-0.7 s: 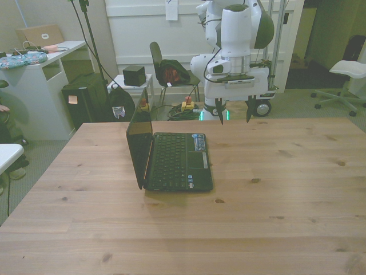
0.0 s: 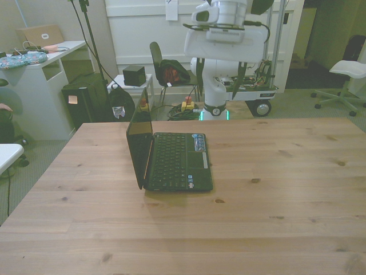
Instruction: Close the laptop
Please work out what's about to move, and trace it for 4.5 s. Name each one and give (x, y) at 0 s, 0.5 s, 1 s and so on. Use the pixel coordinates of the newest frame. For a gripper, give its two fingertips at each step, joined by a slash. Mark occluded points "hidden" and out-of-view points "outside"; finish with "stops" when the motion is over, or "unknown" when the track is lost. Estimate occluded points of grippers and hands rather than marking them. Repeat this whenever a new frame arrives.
black laptop: (166, 153) (166, 153) (166, 153) (166, 153) (166, 153) (166, 153) (166, 153) (166, 153) (173, 154) (177, 156)
robot gripper: (201, 96)/(233, 99) (152, 95)/(179, 98) (110, 96)/(134, 99) (105, 104)/(126, 107) (107, 113)/(124, 116) (112, 115)/(121, 116) (115, 116)/(117, 117) (122, 119)/(124, 119) (150, 125)/(153, 125) (175, 132)/(177, 132)

